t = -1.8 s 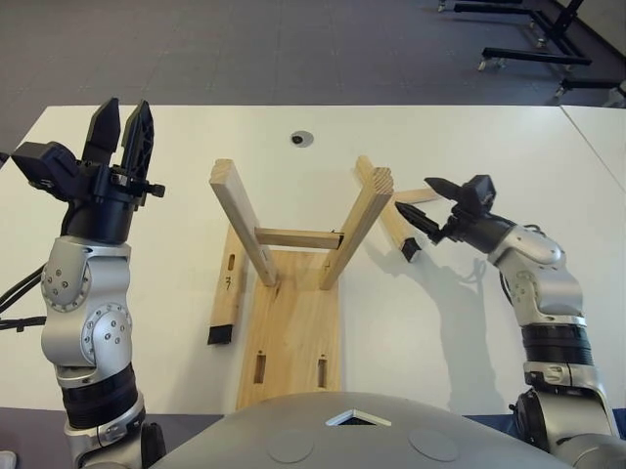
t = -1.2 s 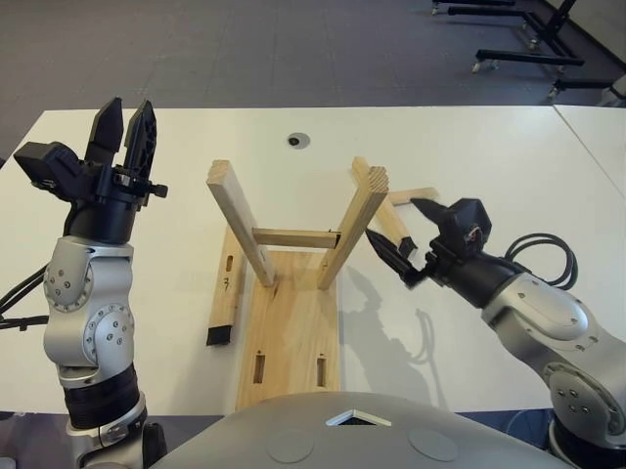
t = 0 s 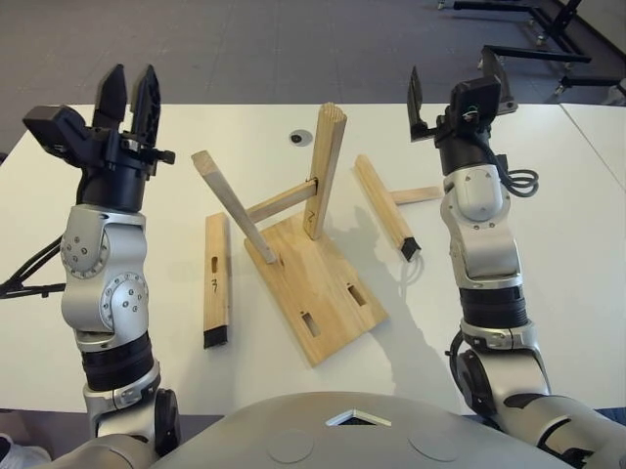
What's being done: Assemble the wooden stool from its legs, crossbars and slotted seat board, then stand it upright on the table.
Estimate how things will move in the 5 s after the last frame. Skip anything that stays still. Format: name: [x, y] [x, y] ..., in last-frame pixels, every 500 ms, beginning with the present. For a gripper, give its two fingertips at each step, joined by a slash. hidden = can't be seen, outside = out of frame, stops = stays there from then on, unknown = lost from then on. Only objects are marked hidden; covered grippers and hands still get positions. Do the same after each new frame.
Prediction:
wooden leg with attached crossbar: [392, 204] [392, 204] [392, 204] [392, 204] [412, 133] [349, 60] [291, 2] [257, 4] [233, 9] [223, 12] [195, 14]
left gripper: [120, 64]/[151, 64] [101, 105]/[134, 103] [94, 108]/[126, 105] [109, 103]/[141, 101] [97, 82]/[123, 76] outside outside outside outside outside outside
right gripper: [415, 65]/[486, 46] [415, 131]/[473, 117] [385, 238]/[428, 229] [386, 236]/[413, 232] [402, 180]/[430, 180] [347, 97]/[386, 88] [299, 35]/[345, 17] [284, 57]/[320, 34] [278, 78]/[309, 52] [279, 98]/[311, 62] [329, 110]/[357, 67]

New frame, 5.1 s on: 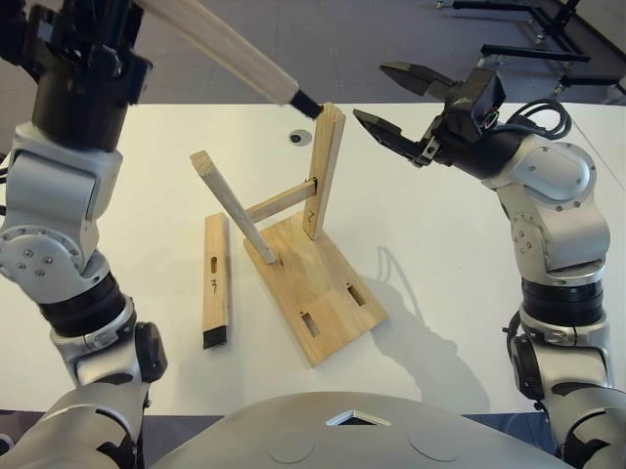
wooden stool seat with two legs and crossbar: [299, 250] [299, 250] [299, 250] [292, 247] [292, 247] [292, 247] [292, 247] [292, 247] [290, 244] [287, 240] [289, 236]
wooden leg with attached crossbar: [184, 14] [250, 170] [248, 182] [250, 172] [235, 197] [235, 230] [256, 259] [264, 271] [267, 270] [271, 267] [276, 276]
left gripper: outside [245, 149]/[263, 146] [251, 160]/[263, 164] [254, 151]/[266, 158] [245, 176]/[259, 197] [249, 204]/[265, 231] [265, 235]/[281, 263] [271, 248]/[285, 275] [274, 250]/[289, 277] [279, 250]/[293, 277] [283, 256]/[295, 292]
right gripper: [353, 110]/[379, 66] [363, 129]/[389, 93] [359, 137]/[385, 104] [378, 115]/[410, 81] [389, 121]/[424, 89] [388, 131]/[421, 101] [379, 137]/[412, 107] [377, 139]/[407, 110] [378, 129]/[410, 99] [380, 116]/[414, 86] [380, 100]/[416, 71]

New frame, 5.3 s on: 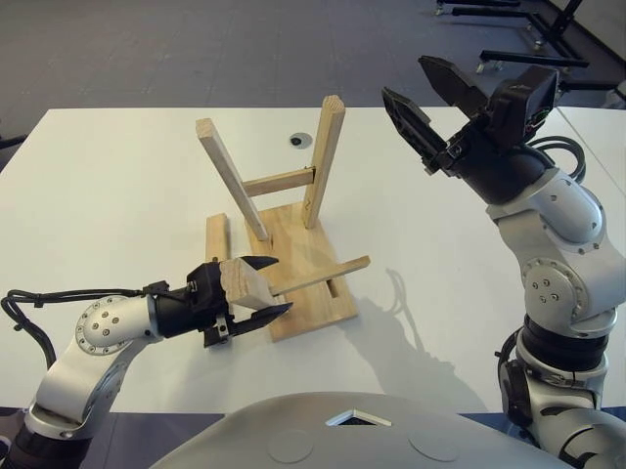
slotted wooden leg marked 3: [216, 280] [216, 280] [215, 280] [214, 280] [203, 278] [187, 268] [168, 257] [130, 135] [261, 90] [306, 97] [319, 110]
left gripper: [279, 260]/[292, 304] [250, 236]/[270, 309] [230, 252]/[257, 308] [210, 268]/[244, 306] [187, 270]/[224, 289] [173, 258]/[205, 268] [158, 250]/[181, 255] [114, 145]/[144, 151] [239, 101]/[260, 121] [287, 115]/[306, 141] [306, 138]/[323, 169]
right gripper: [382, 88]/[419, 58] [394, 81]/[430, 54] [388, 82]/[423, 51] [383, 83]/[415, 49] [380, 82]/[412, 48] [380, 81]/[411, 48] [382, 77]/[415, 45] [402, 44]/[435, 17] [401, 7]/[438, 2] [370, 35]/[400, 19] [334, 78]/[352, 43]

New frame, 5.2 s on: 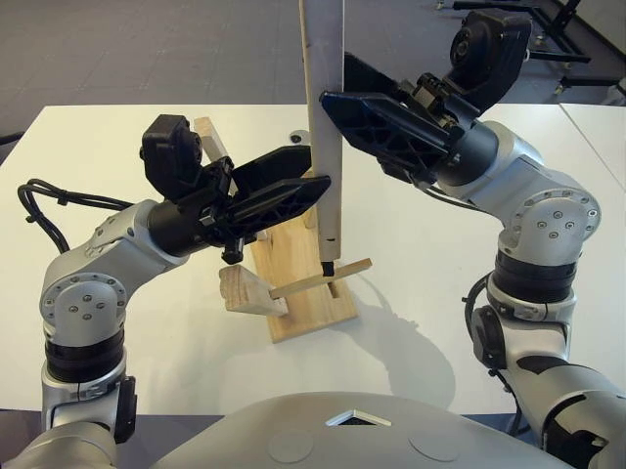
wooden stool seat with two legs and crossbar: [289, 234] [289, 234] [289, 234] [289, 234] [292, 233] [305, 232] [306, 232] [304, 234] stops
wooden leg with attached crossbar: [276, 286] [276, 286] [276, 286] [276, 286] [272, 285] [257, 278] [244, 269] [233, 266] [230, 267] [229, 269] [226, 270]
slotted wooden leg marked 3: [325, 115] [335, 122] [353, 117] [418, 159] [420, 178] [423, 182] [403, 241] [384, 270] [376, 280] [372, 290] [362, 303]
left gripper: [313, 148]/[331, 180] [313, 177]/[331, 207] [299, 151]/[312, 188] [224, 123]/[248, 190] [246, 197]/[277, 267] [216, 175]/[248, 241] [208, 161]/[238, 215] [208, 152]/[235, 201] [212, 151]/[238, 199] [215, 155]/[241, 203] [214, 159]/[241, 207]
right gripper: [320, 96]/[333, 53] [283, 77]/[280, 46] [327, 46]/[322, 14] [384, 138]/[390, 105] [389, 163]/[395, 129] [395, 164]/[401, 129] [382, 230]/[383, 191] [369, 261]/[372, 223] [362, 274]/[368, 238] [351, 296]/[356, 254] [331, 316]/[338, 271]

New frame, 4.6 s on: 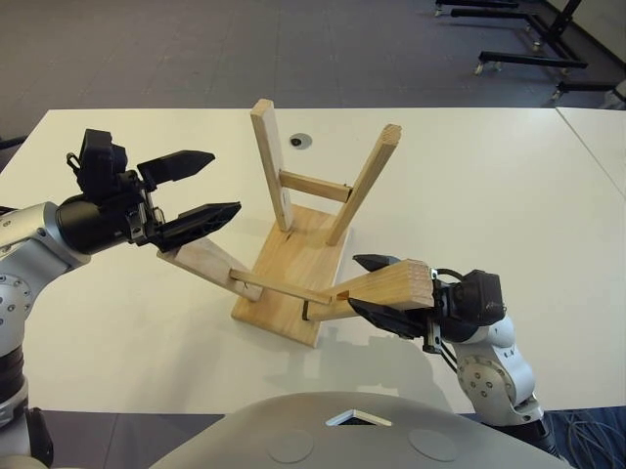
wooden stool seat with two legs and crossbar: [303, 235] [301, 235] [297, 234] [298, 234] [302, 233] [305, 231] [306, 226] [306, 221] [310, 213] [315, 204] [317, 200]
wooden leg with attached crossbar: [229, 270] [225, 271] [225, 270] [232, 269] [246, 275] [257, 276] [259, 266] [262, 257] [259, 240] [254, 222] [252, 215]
slotted wooden leg marked 3: [372, 292] [360, 306] [360, 302] [365, 291] [385, 279] [401, 252] [404, 205] [408, 159] [407, 143] [404, 136] [409, 181]
left gripper: [215, 156]/[242, 204] [214, 159]/[241, 207] [218, 161]/[245, 210] [224, 179]/[255, 226] [232, 189]/[270, 234] [237, 191]/[279, 233] [236, 185]/[277, 224] [235, 179]/[275, 215] [226, 173]/[271, 208] [215, 167]/[265, 203] [210, 171]/[262, 204]
right gripper: [348, 300]/[353, 257] [327, 320]/[335, 275] [331, 310]/[341, 267] [336, 294]/[347, 255] [363, 279]/[367, 243] [384, 247]/[386, 214] [392, 189]/[397, 161] [400, 130]/[409, 108] [394, 112]/[410, 92] [386, 104]/[408, 84] [391, 161]/[405, 134]

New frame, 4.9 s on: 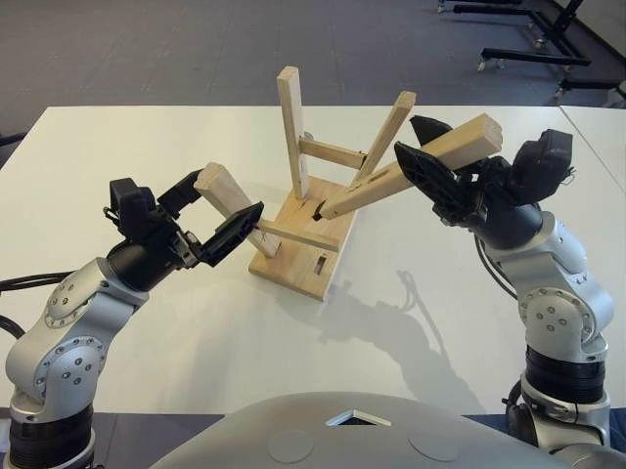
wooden stool seat with two legs and crossbar: [317, 200] [317, 200] [317, 200] [317, 200] [314, 206] [310, 224] [318, 203] [319, 172] stops
wooden leg with attached crossbar: [252, 215] [252, 215] [252, 215] [252, 215] [248, 221] [236, 237] [247, 214] [260, 179] stops
slotted wooden leg marked 3: [412, 167] [399, 235] [377, 236] [374, 240] [373, 263] [368, 313] [373, 268] [379, 209] [375, 207] [369, 209] [365, 210]
left gripper: [210, 169]/[263, 203] [207, 177]/[258, 207] [213, 174]/[268, 206] [215, 174]/[269, 206] [218, 170]/[269, 203] [225, 169]/[268, 202] [224, 164]/[267, 198] [214, 148]/[257, 180] [202, 131]/[248, 158] [210, 129]/[254, 153] [215, 127]/[259, 149]
right gripper: [395, 144]/[411, 118] [374, 231]/[383, 198] [346, 231]/[359, 199] [346, 236]/[358, 205] [346, 260]/[359, 229] [335, 314]/[353, 279] [344, 262]/[362, 232] [356, 202]/[370, 174] [351, 201]/[364, 173] [344, 203]/[356, 174] [337, 205]/[349, 176]

